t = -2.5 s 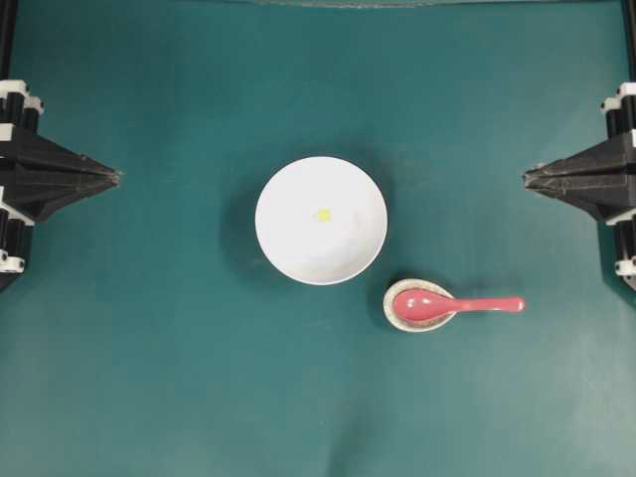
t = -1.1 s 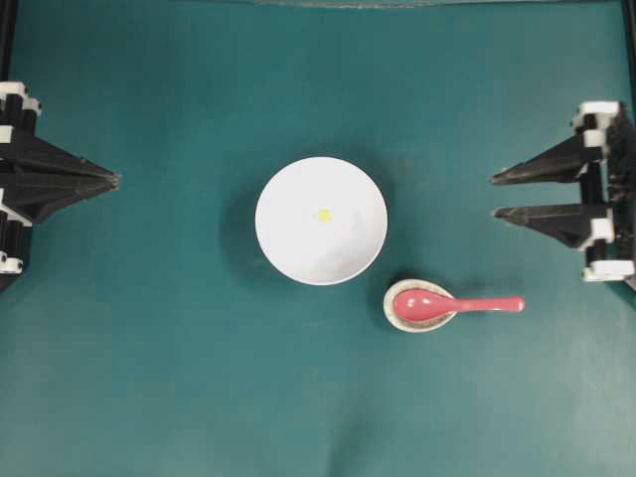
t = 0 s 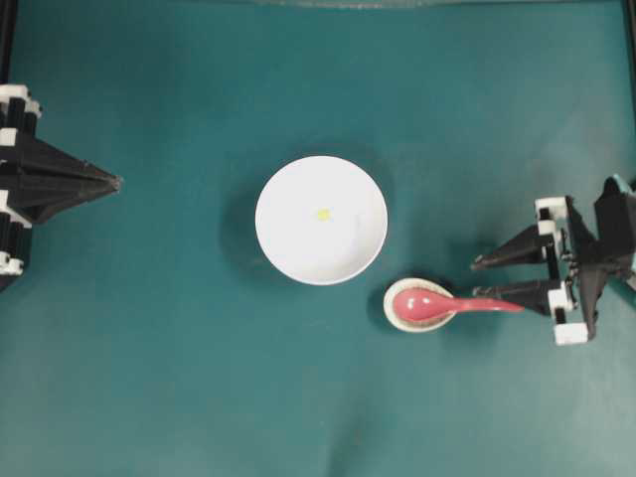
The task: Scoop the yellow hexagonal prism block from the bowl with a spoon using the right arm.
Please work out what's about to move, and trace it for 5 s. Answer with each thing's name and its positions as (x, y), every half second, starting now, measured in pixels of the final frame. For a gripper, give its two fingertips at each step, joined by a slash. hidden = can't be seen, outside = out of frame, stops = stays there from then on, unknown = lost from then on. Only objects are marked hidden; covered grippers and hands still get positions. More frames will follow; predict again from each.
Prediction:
red soup spoon: (451, 305) (451, 305) (451, 305) (451, 305) (451, 305) (451, 305) (451, 307) (446, 289) (433, 267) (409, 220) (377, 221)
robot's right gripper: (485, 305)/(479, 255) (480, 324)/(474, 274) (471, 328)/(466, 278) (471, 330)/(467, 280) (473, 330)/(468, 281) (472, 330)/(468, 282) (471, 324)/(468, 290) (467, 307)/(465, 271) (453, 285)/(450, 247) (430, 236)/(430, 199) (390, 230)/(391, 195)

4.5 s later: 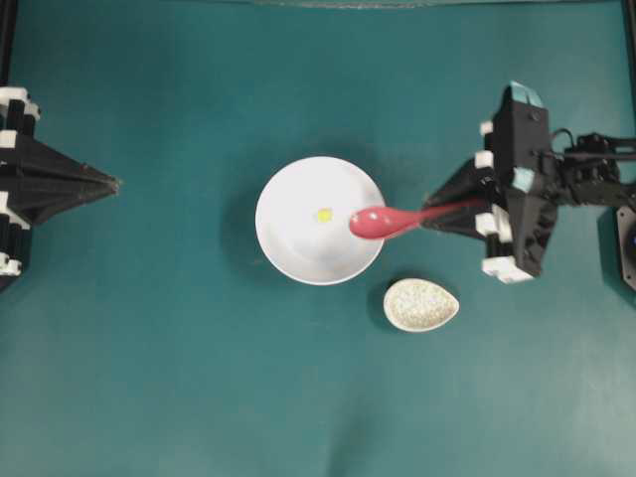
red soup spoon: (407, 218) (375, 221) (368, 218) (368, 215) (369, 212) (363, 211) (344, 211) (328, 214) (318, 217) (316, 214) (319, 197)
yellow hexagonal block: (324, 215) (324, 215) (324, 215) (324, 215) (324, 215) (317, 216) (300, 218) (287, 220) (280, 220) (281, 220) (280, 200)
robot's right gripper: (428, 235)/(428, 198) (389, 231)/(390, 196) (382, 229)/(382, 196) (385, 215)/(385, 182) (391, 213)/(393, 179) (381, 220)/(382, 187) (353, 220)/(354, 187) (339, 227)/(339, 193) (329, 228)/(330, 193) (327, 227)/(328, 193) (324, 223)/(325, 187)

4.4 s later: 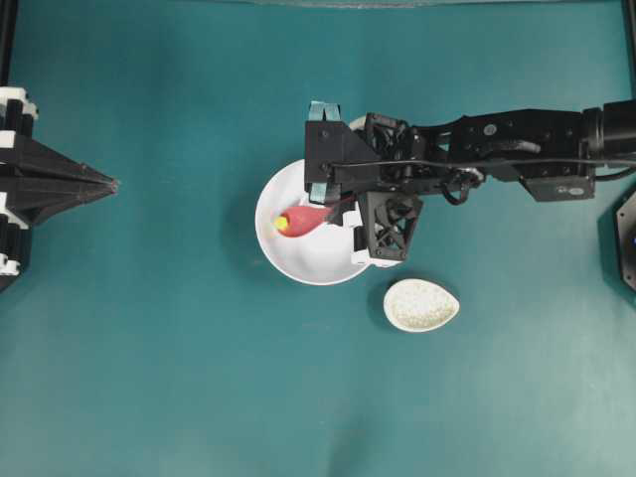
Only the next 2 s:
red soup spoon: (315, 217) (319, 200) (322, 183) (340, 176) (354, 173)
yellow hexagonal block: (281, 223) (280, 203) (279, 184) (297, 176) (310, 173)
robot's right gripper: (327, 227)/(328, 193) (325, 223)/(326, 188) (333, 203)/(336, 165) (374, 195)/(377, 154) (374, 194)/(378, 154)

